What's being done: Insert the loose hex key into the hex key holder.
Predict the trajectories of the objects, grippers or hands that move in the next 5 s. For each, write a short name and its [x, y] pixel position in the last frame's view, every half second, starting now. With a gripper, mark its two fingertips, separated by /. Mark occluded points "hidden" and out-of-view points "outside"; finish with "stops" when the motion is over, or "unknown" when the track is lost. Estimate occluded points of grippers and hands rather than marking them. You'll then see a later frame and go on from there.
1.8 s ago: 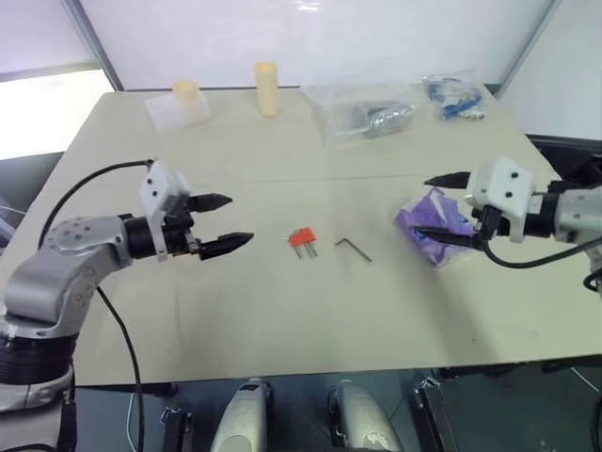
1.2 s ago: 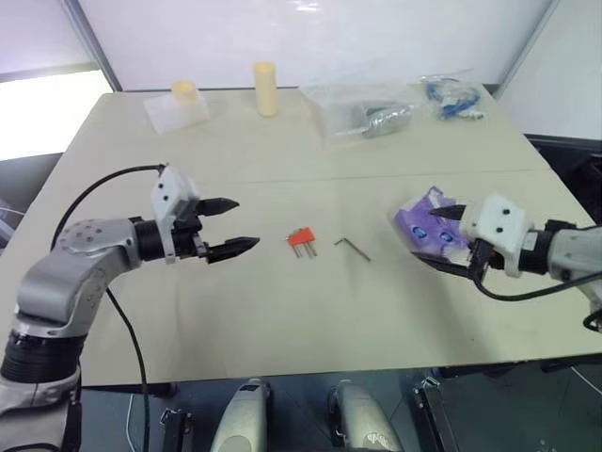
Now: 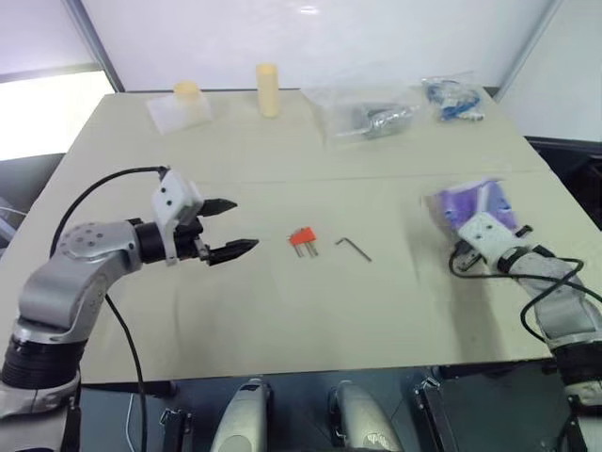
purple tissue pack: [475, 211] [577, 224] [591, 235] [582, 240] [573, 243] stops
red hex key holder: [301, 240] [301, 240] [301, 240] [301, 240] [301, 240] [301, 240] [301, 240] [293, 240] stops
left gripper: [238, 204]/[260, 241] [243, 210]/[265, 247] [244, 213]/[266, 250] [245, 213]/[266, 250] [245, 209]/[266, 246] [232, 212]/[255, 247] [227, 215]/[250, 249] stops
right gripper: [476, 201]/[452, 218] [585, 209]/[574, 214] [600, 206]/[575, 211] [567, 179]/[517, 185] [414, 166]/[382, 194] [334, 186]/[322, 222] [313, 202]/[309, 240] [306, 213]/[303, 250] [299, 218]/[295, 254] stops

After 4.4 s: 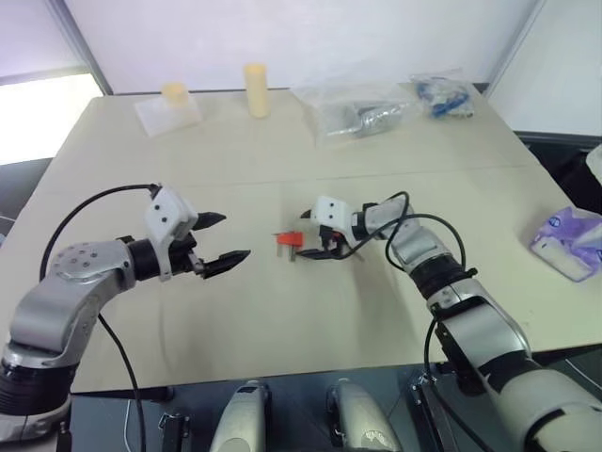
red hex key holder: [289, 242] [289, 242] [294, 236] [299, 230] [295, 186] [285, 169] [281, 178] [279, 188] stops
left gripper: [227, 217]/[251, 251] [227, 218]/[251, 251] [229, 213]/[253, 248] [232, 209]/[255, 244] [253, 173]/[272, 202] [266, 165]/[283, 192] [270, 169]/[286, 198] [273, 167]/[287, 196] [274, 172]/[286, 192] [275, 178]/[285, 188] [275, 181]/[284, 190]
right gripper: [299, 217]/[294, 252] [299, 218]/[293, 253] [303, 218]/[300, 244] [307, 217]/[307, 235] [305, 173]/[306, 192] [297, 154]/[298, 174] [293, 162]/[294, 184] [289, 172]/[291, 194] [288, 174]/[290, 197] [289, 171]/[291, 195] [298, 173]/[299, 211]

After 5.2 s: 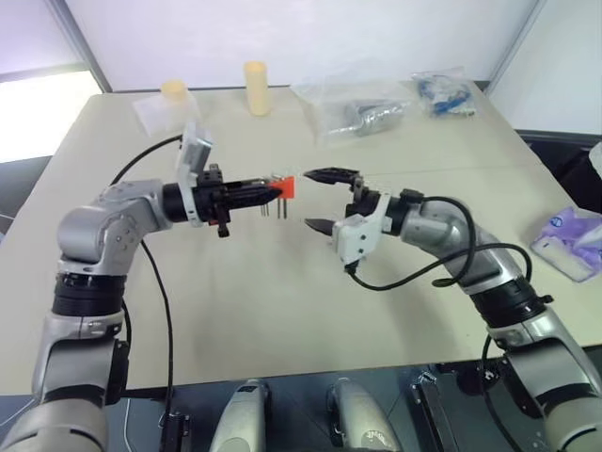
red hex key holder: [277, 191] [272, 190] [271, 196] [273, 198] [272, 196] [277, 189] [285, 179] [284, 177] [284, 176] stops
metal hex key: [352, 248] [352, 248] [351, 247] [345, 242] [334, 208] [312, 125] [294, 120] [295, 129] [295, 137] stops
left gripper: [275, 183]/[283, 191] [271, 182]/[278, 191] [269, 190]/[276, 198] [270, 191]/[277, 200] [271, 190]/[278, 198] [274, 183]/[282, 191] [281, 173]/[289, 181] [281, 171]/[288, 179] [280, 169]/[288, 178] stops
right gripper: [303, 174]/[304, 221] [354, 201]/[343, 240] [337, 227]/[328, 254] [332, 234]/[329, 242] [330, 191]/[326, 196] [313, 93]/[307, 99] [296, 86]/[289, 92] [297, 97]/[290, 102] [297, 105]/[292, 111] stops

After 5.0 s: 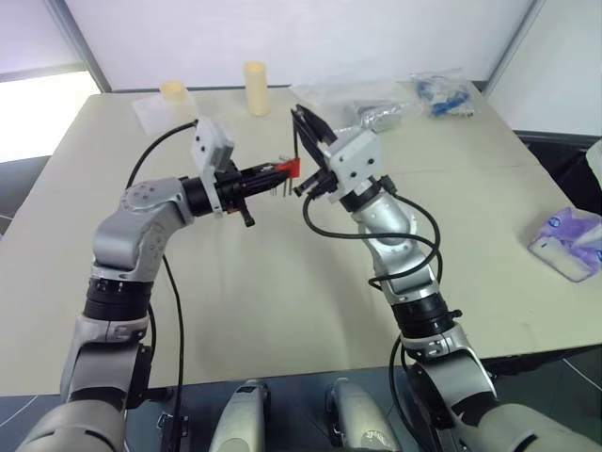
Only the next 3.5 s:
red hex key holder: [286, 172] [285, 171] [280, 161] [286, 162] [326, 200] [338, 241] [335, 253] [330, 254]
metal hex key: [295, 136] [294, 136] [290, 149] [297, 165] [336, 202] [347, 243] [344, 250] [339, 250]
left gripper: [281, 166]/[290, 174] [281, 165]/[289, 173] [276, 154]/[284, 162] [282, 155]/[291, 163] [323, 192]/[331, 200] [338, 234]/[344, 240] [313, 237]/[327, 246] [277, 226]/[301, 239]
right gripper: [297, 105]/[291, 110] [296, 105]/[290, 110] [302, 113]/[273, 143] [331, 136]/[293, 178] [423, 121]/[376, 163] [440, 107]/[386, 150] [430, 108]/[378, 152] [416, 113]/[368, 158]

